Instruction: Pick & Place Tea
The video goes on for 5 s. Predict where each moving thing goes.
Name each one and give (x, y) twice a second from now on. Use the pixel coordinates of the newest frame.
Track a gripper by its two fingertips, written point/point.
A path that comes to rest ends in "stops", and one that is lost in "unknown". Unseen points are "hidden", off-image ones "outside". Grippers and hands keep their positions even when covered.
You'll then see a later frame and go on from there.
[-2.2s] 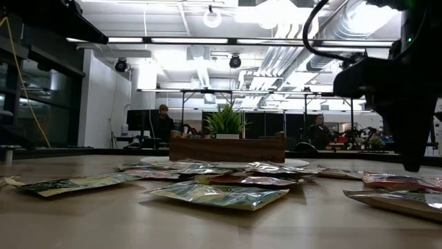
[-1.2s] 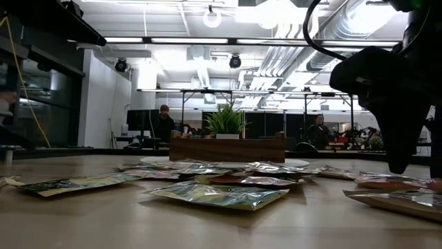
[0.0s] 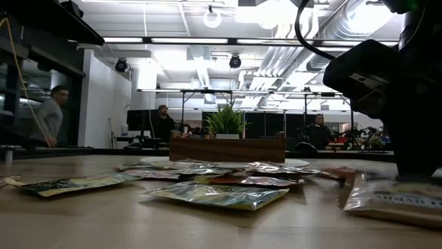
orange tea packet: (360, 176) (349, 180) (327, 136) (286, 104) (253, 63) (234, 36) (234, 36) (233, 36) (234, 35) (232, 40) (221, 62)
beige foil tea packet: (404, 201) (396, 211) (391, 208) stops
robot's left gripper: (103, 42)/(95, 39) (103, 37)/(95, 33) (104, 35)/(96, 30) (124, 28)/(119, 22) (155, 20)/(149, 10) (192, 28)/(185, 6) (224, 32)/(220, 10) (236, 30)/(232, 8) (235, 22)/(235, 21) (235, 24)/(235, 24) (221, 54)/(221, 54)
robot's right gripper: (409, 198)/(410, 198) (390, 166)/(390, 166) (343, 104)/(343, 104) (305, 83)/(305, 83) (269, 36)/(269, 36) (254, 21)/(254, 21) (254, 20)/(254, 20) (254, 21)/(254, 21) (252, 19)/(252, 19) (249, 15)/(252, 22) (293, 23)/(302, 35)

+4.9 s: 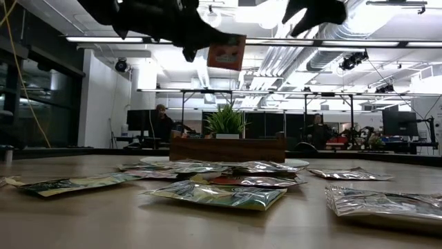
orange tea packet: (227, 52) (207, 92) (199, 113) (195, 126) (193, 135) (192, 144) stops
robot's left gripper: (226, 42)/(226, 42) (208, 81)/(208, 81) (199, 99)/(199, 99) (199, 116)/(199, 116) (198, 118)/(200, 115) (202, 98)/(203, 92) (183, 78)/(183, 78) (164, 76)/(164, 76) (156, 115)/(156, 115) (159, 129)/(159, 129) (156, 123)/(156, 123)
robot's right gripper: (284, 23)/(292, 36) (300, 20)/(309, 32) (299, 20)/(309, 32) (298, 20)/(308, 32) (297, 19)/(307, 31) (297, 17)/(306, 31) (278, 31)/(288, 51) (246, 72)/(265, 100) (242, 98)/(271, 124) (218, 123)/(255, 150) (226, 138)/(264, 162)

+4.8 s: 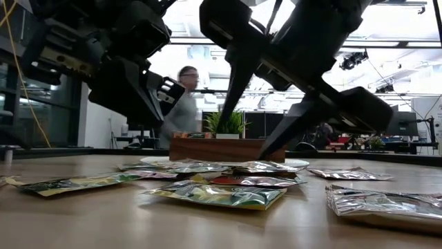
green and yellow tea packet: (199, 169) (199, 169) (199, 169) (199, 169) (206, 168) (208, 165) (214, 147) (224, 120) (234, 93) (247, 68) (250, 68)
red foil tea packet: (253, 181) (253, 181) (252, 181) (242, 178) stops
robot's left gripper: (156, 129)/(156, 129) (159, 119)/(159, 119) (163, 144)/(163, 144) (176, 160)/(176, 160) (167, 189)/(167, 189) (169, 189)/(169, 189) (165, 189)/(165, 189) (181, 70)/(181, 70) (178, 0)/(178, 0) (166, 18)/(166, 18) (152, 15)/(152, 15)
robot's right gripper: (222, 135)/(260, 160) (225, 140)/(262, 163) (224, 155)/(262, 178) (217, 152)/(253, 174) (209, 148)/(244, 171) (211, 150)/(235, 166) (226, 160)/(226, 161) (230, 160)/(230, 160) (249, 80)/(249, 80) (271, 52)/(271, 52) (248, 55)/(248, 55)

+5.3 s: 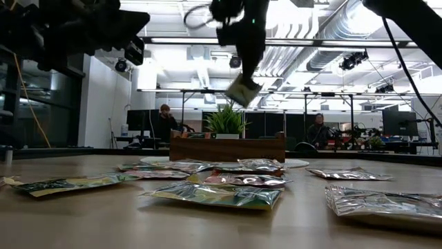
green and yellow tea packet: (243, 91) (227, 107) (227, 125) (227, 124) (227, 124) (233, 129) (232, 143) stops
robot's left gripper: (149, 17)/(149, 17) (158, 26)/(158, 26) (160, 29)/(160, 29) (161, 30)/(161, 30) (161, 30)/(161, 30) (161, 29)/(161, 29) (160, 29)/(160, 29) (159, 52)/(159, 52) (131, 104)/(131, 104) (115, 120)/(115, 120) (101, 140)/(98, 138)
robot's right gripper: (247, 85)/(247, 85) (230, 99)/(230, 99) (234, 115)/(234, 115) (232, 115)/(232, 115) (232, 115)/(232, 115) (237, 122)/(237, 122) (238, 127)/(236, 126) (224, 102)/(226, 104) (202, 82)/(203, 83) (155, 100)/(155, 100) (157, 128)/(157, 128)

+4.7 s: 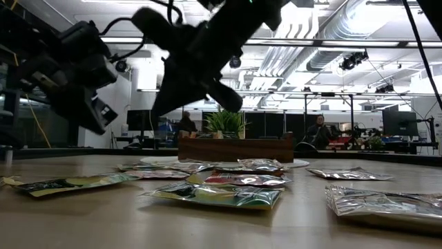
green and yellow tea packet: (144, 167) (144, 167) (144, 167) (144, 167) (144, 167) (145, 166) (146, 165) (145, 165) (143, 164) (141, 163) (136, 160)
robot's left gripper: (100, 134)/(100, 134) (104, 142)/(98, 138) (111, 139)/(103, 133) (113, 137)/(105, 131) (118, 132)/(110, 125) (111, 146)/(102, 141) (108, 161)/(99, 157) (121, 156)/(115, 151) (121, 167)/(115, 162) (125, 169)/(120, 162) (129, 167)/(125, 162)
robot's right gripper: (155, 117)/(155, 117) (155, 129)/(155, 129) (165, 145)/(165, 145) (164, 143)/(164, 143) (160, 156)/(160, 156) (160, 157)/(160, 157) (161, 168)/(161, 168) stops

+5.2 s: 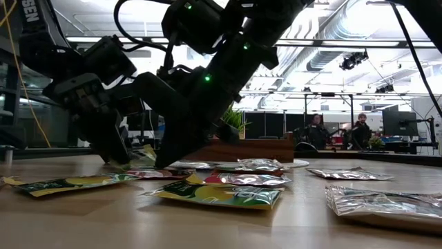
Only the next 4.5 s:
green and yellow tea packet: (134, 158) (164, 132) (194, 106) (213, 103) (225, 114) (236, 125) (236, 132) (235, 139) (234, 146) (234, 146)
robot's left gripper: (126, 166)/(126, 166) (126, 162)/(126, 162) (179, 108)/(179, 108) (209, 105)/(209, 105) (231, 106)/(231, 106) (228, 121)/(228, 121) (227, 122)/(225, 122) (220, 117)/(218, 118) (193, 111)/(190, 111) (181, 103)/(179, 102)
robot's right gripper: (158, 166)/(158, 166) (174, 89)/(174, 89) (247, 63)/(247, 63) (298, 89)/(298, 89) (318, 102)/(318, 102) (320, 105)/(320, 105) (320, 105)/(320, 105) (321, 105)/(321, 105) (324, 101)/(324, 101) (321, 100)/(321, 100)

